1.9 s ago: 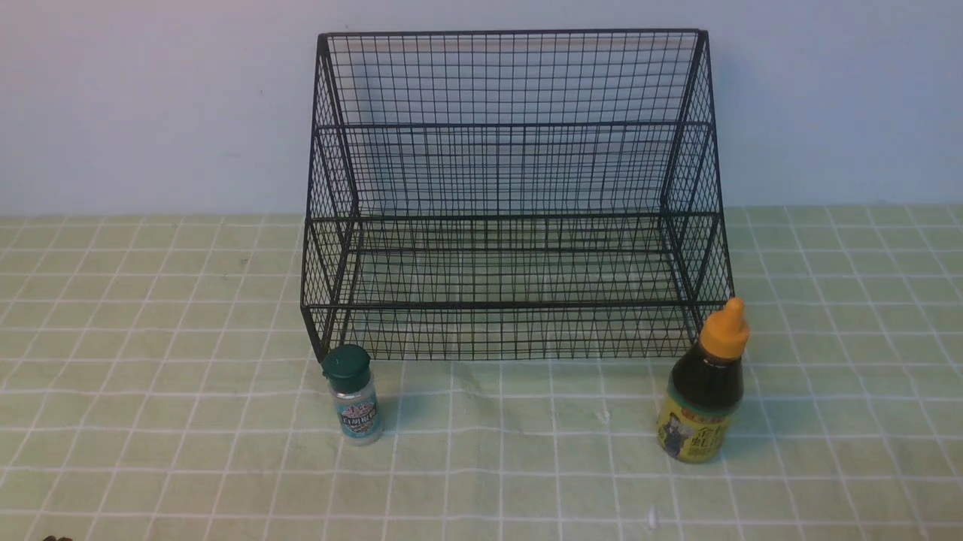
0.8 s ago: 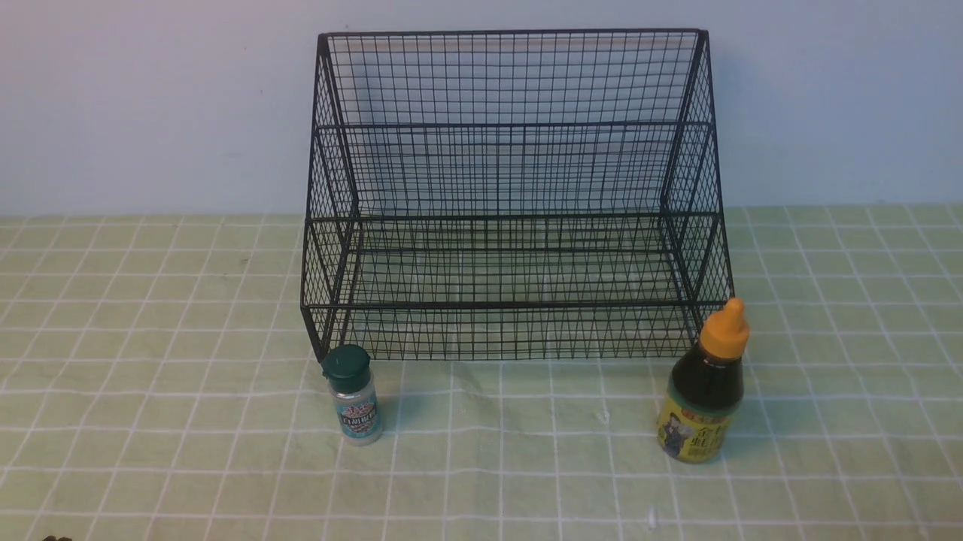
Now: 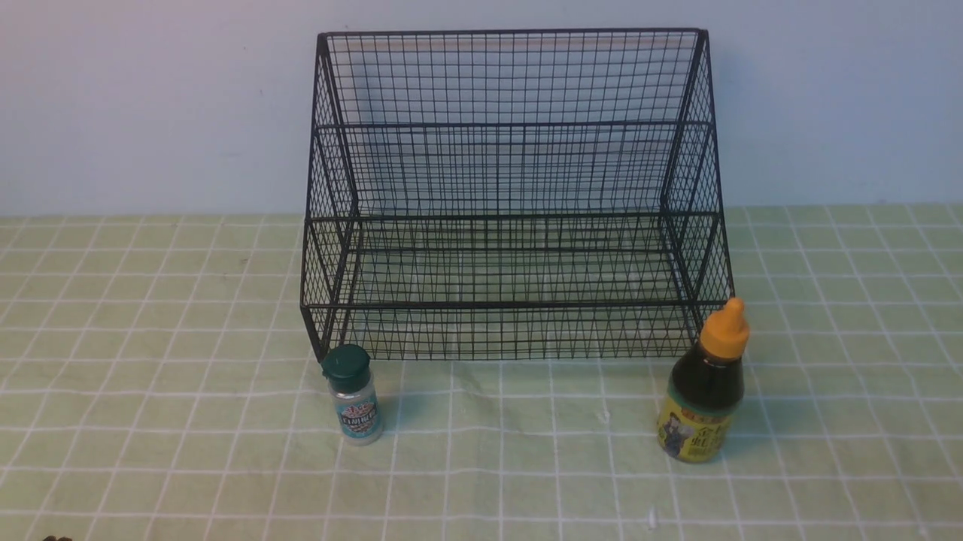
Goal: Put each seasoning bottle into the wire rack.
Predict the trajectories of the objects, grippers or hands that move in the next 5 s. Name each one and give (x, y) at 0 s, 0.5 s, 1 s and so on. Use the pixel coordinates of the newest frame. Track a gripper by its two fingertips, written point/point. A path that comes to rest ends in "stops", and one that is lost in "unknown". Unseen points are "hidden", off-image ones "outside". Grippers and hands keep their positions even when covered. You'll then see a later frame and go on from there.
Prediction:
dark sauce bottle with orange cap: (703, 389) (703, 389) (703, 389) (703, 389) (689, 330) (671, 255) (658, 237) (654, 269) stops
robot's right gripper: outside outside (799, 284)/(803, 284) (695, 323)/(758, 302) (716, 357)/(751, 343) (710, 129)/(750, 116) (653, 168)/(687, 155) (640, 226)/(675, 212) (720, 119)/(769, 101) outside outside

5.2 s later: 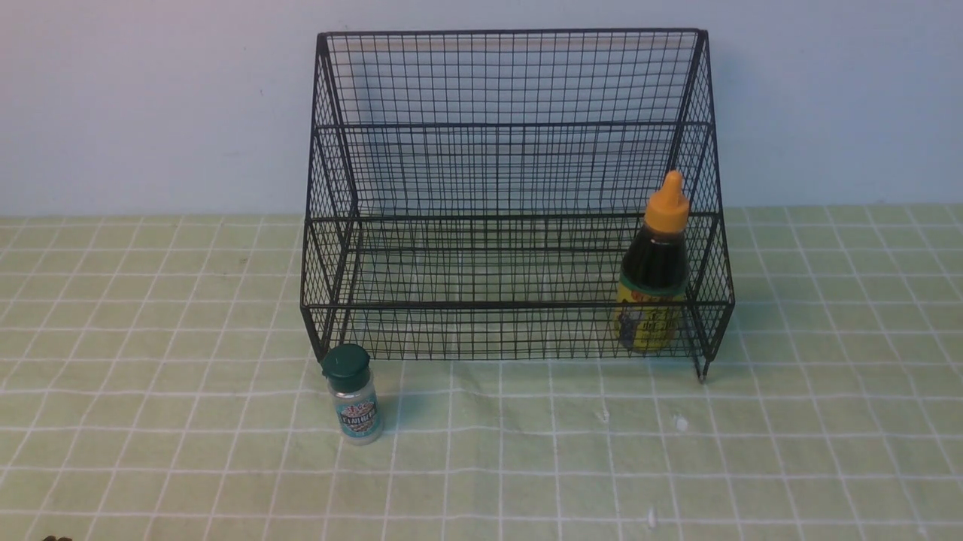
robot's left gripper: outside outside outside outside outside (40, 510)/(40, 510) outside (22, 333)/(22, 333) (229, 457)/(229, 457) (316, 344)/(337, 351) (327, 371)/(390, 393)

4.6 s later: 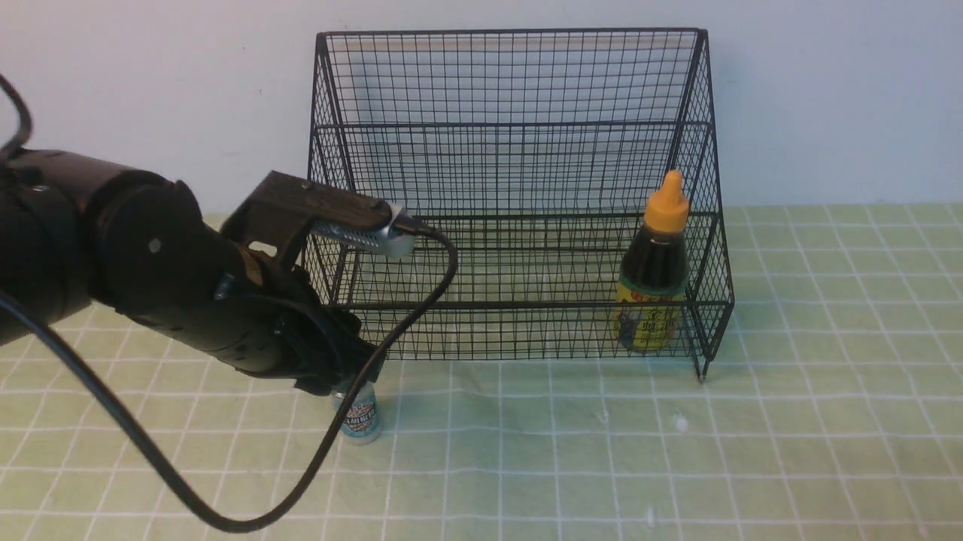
small shaker with green cap: (354, 394) (351, 402) (349, 398) (347, 245) (385, 254) (387, 292) (384, 294) stops
robot's left gripper: (313, 355)/(352, 368) (333, 373)/(395, 394) (337, 392)/(375, 403) (330, 203)/(374, 214) (376, 230)/(414, 243) (380, 278)/(416, 290) (340, 196)/(378, 209) outside outside outside (15, 492)/(15, 492)

